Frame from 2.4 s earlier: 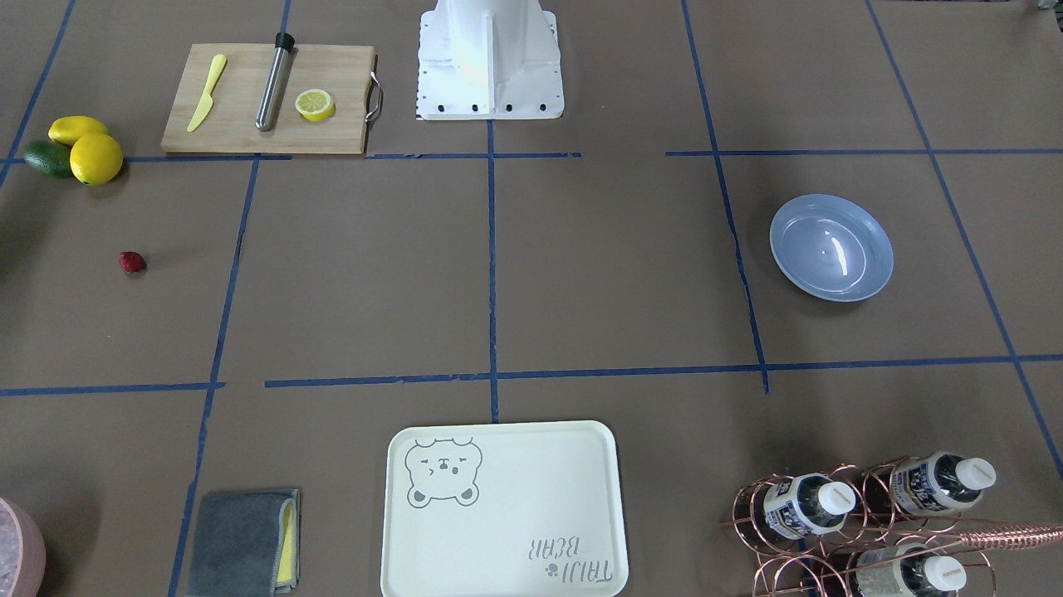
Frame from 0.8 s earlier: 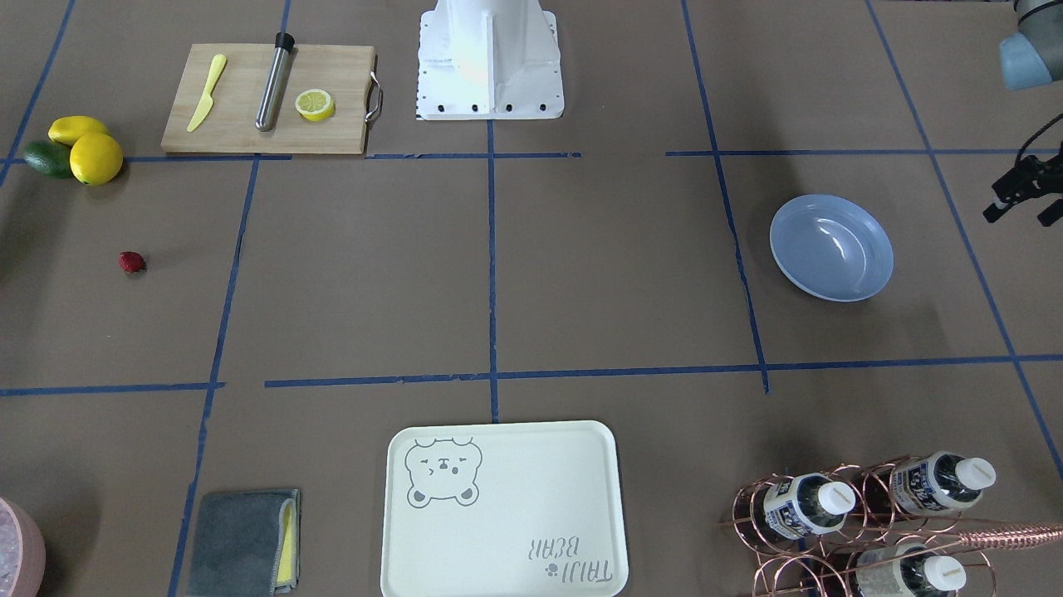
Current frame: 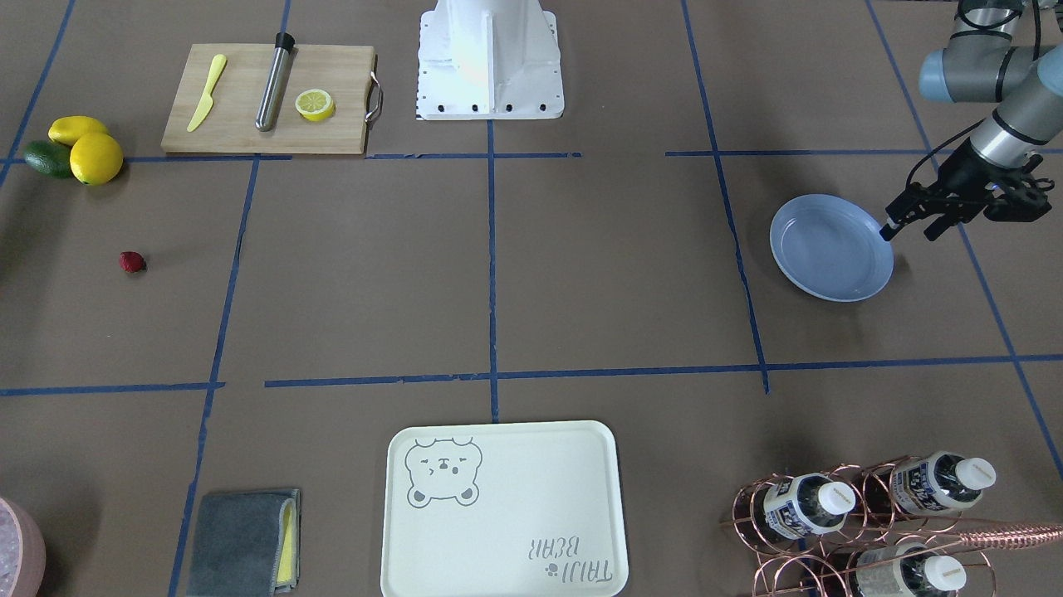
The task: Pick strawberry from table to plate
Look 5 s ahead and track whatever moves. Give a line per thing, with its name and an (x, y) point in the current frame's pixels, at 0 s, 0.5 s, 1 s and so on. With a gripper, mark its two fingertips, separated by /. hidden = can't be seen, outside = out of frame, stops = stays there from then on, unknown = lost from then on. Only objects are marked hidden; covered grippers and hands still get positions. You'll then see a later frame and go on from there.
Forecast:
light blue plate: (830, 247) (830, 247) (830, 247) (830, 247) (829, 247) (824, 246) (812, 232) (792, 215) (607, 240) (530, 250) (512, 252)
robot's left gripper: (928, 236)/(885, 235) (921, 264)/(881, 264) (911, 262)/(874, 262) (903, 250)/(868, 249) (891, 247)/(867, 246) (875, 246)/(873, 246) (870, 208)/(868, 208) (836, 219)/(834, 219) (665, 228)/(663, 228) (570, 233)/(568, 233) (558, 237)/(556, 238)

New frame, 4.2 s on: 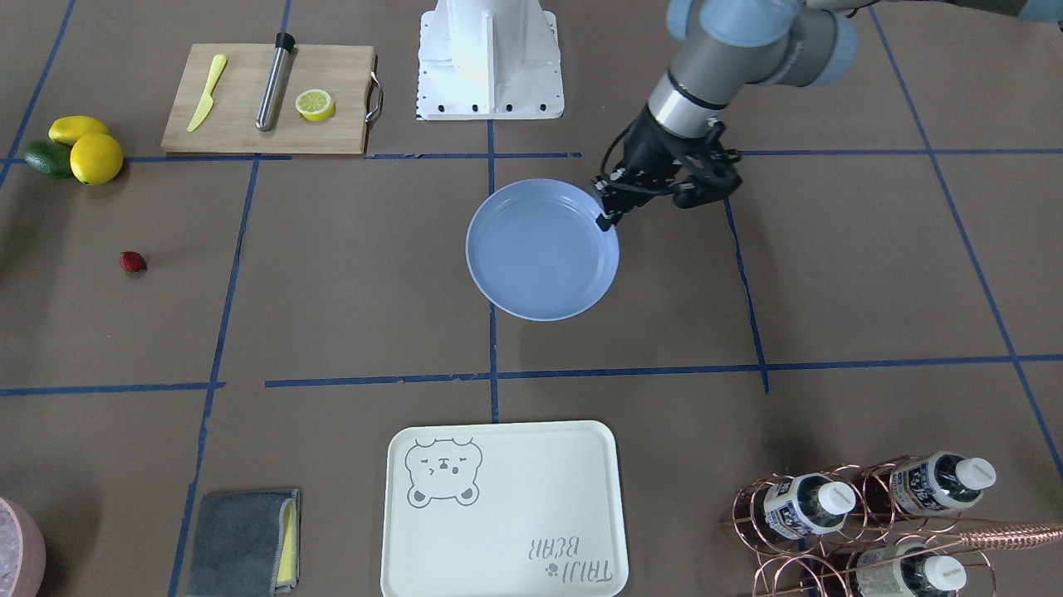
light blue plate: (541, 249) (524, 251) (506, 253) (497, 256) stops
robot's left gripper: (606, 227)/(604, 227) (567, 237)/(564, 238) (555, 234)/(553, 234) (568, 226)/(541, 233) (642, 225)/(587, 237) (746, 215)/(681, 228) (821, 208)/(747, 219) (840, 211)/(765, 222) stops
robot's right gripper: outside outside outside outside outside outside (105, 268)/(40, 271) (135, 271)/(73, 275) (145, 270)/(84, 275) (148, 270)/(96, 274) (151, 268)/(104, 272)

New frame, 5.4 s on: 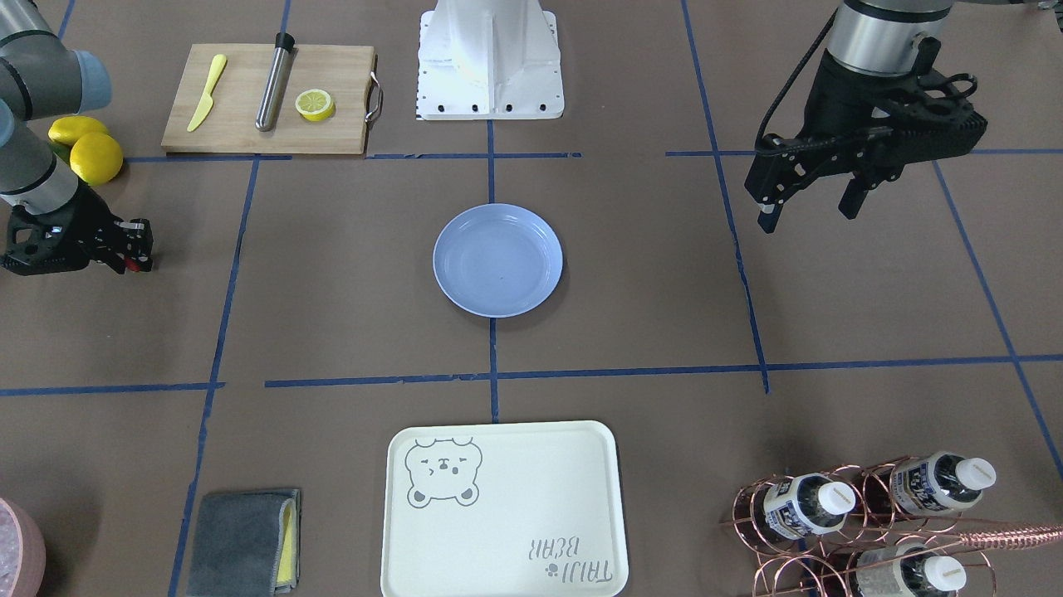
small red strawberry: (131, 262) (163, 253) (195, 245) (306, 228) (442, 220) (486, 240) (497, 250) stops
robot's left gripper: (843, 215)/(768, 227) (850, 216)/(774, 228) (911, 225)/(828, 232) (1050, 252)/(956, 250) outside outside outside outside outside outside outside
robot's right gripper: (140, 271)/(119, 273) (145, 258)/(123, 261) (228, 244)/(204, 247) (367, 219)/(344, 221) (469, 225)/(448, 226) (509, 252)/(489, 252) (503, 261)/(484, 261) (508, 262)/(481, 261) (511, 254)/(451, 252) (374, 236)/(301, 238) (158, 241)/(72, 252)

